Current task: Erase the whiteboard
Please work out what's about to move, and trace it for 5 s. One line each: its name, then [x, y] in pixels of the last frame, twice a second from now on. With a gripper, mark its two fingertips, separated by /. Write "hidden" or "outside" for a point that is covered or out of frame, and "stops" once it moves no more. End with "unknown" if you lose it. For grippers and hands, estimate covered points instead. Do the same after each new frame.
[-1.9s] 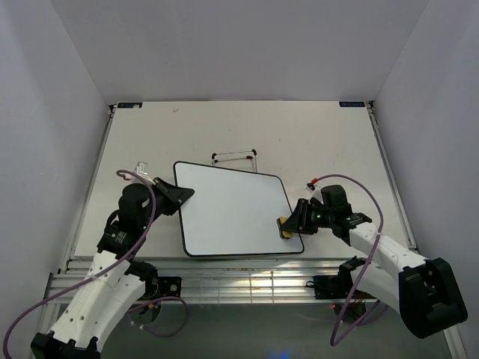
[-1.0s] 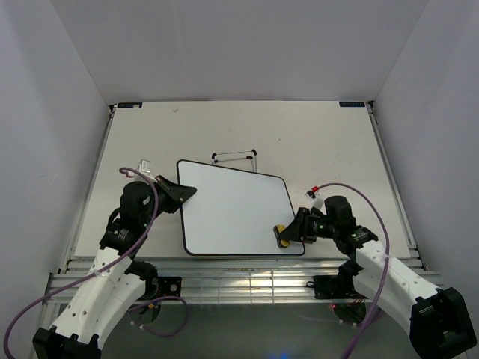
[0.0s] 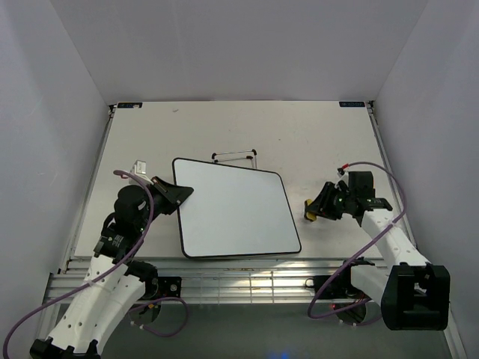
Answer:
black-framed whiteboard: [233, 210] [234, 209] [235, 208] [240, 203] [246, 178] [256, 152] [242, 134] [242, 141] [239, 142] [236, 141] [239, 138]
yellow eraser: [310, 210] [325, 198] [331, 199] stops
robot's left gripper: [190, 188]/[191, 188] [195, 187]/[195, 187] [196, 185]/[197, 185] [202, 179]/[202, 178] [208, 160]/[208, 160] [218, 139]/[219, 140] [203, 119]/[203, 119] [202, 124]/[202, 124] [201, 120]/[201, 120] [194, 120]/[194, 120] [198, 116]/[198, 116]
robot's right gripper: [307, 209]/[313, 212] [325, 198]/[332, 201] [326, 196]/[338, 200] [329, 185]/[349, 192] [323, 173]/[345, 180] [320, 175]/[341, 181] [318, 174]/[339, 179] [317, 175]/[337, 180] stops

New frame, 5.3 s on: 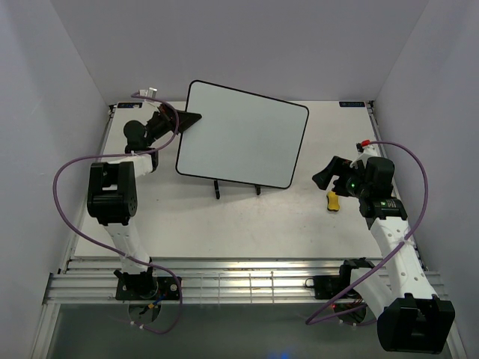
black-framed whiteboard: [241, 136] [238, 132] [235, 135] [235, 141] [236, 144] [238, 143] [238, 144] [234, 144] stops
robot's left gripper: [200, 114]/[200, 114] [198, 112]/[198, 112] [194, 117]/[194, 117] [191, 132]/[191, 133] [189, 134]/[191, 136] [190, 131]/[192, 133] [190, 135]/[191, 138] [182, 142]/[184, 145] [179, 138]/[185, 148] [171, 131]/[182, 146] [137, 133]/[155, 132]
robot's right gripper: [314, 176]/[334, 181] [314, 176]/[334, 181] [314, 178]/[333, 183] [310, 180]/[330, 184] [307, 182]/[326, 186] [306, 183]/[325, 186] [305, 184]/[324, 187] [304, 184]/[323, 187] [304, 186]/[323, 189] [303, 186]/[322, 189] [310, 180]/[331, 184]

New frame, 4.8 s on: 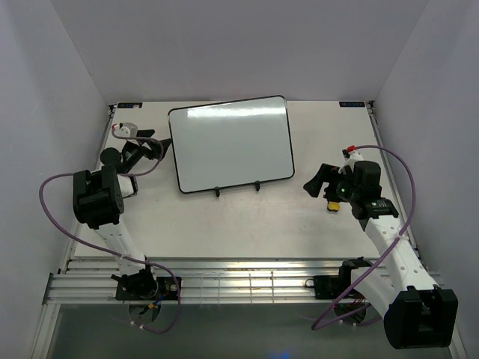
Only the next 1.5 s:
robot's left gripper: [155, 130]/[171, 139] [118, 128]/[133, 117] [105, 135]/[126, 120] [138, 167]/[163, 161]
robot's right gripper: [305, 185]/[325, 188] [316, 170]/[339, 173] [317, 166]/[341, 168] [317, 162]/[342, 162]

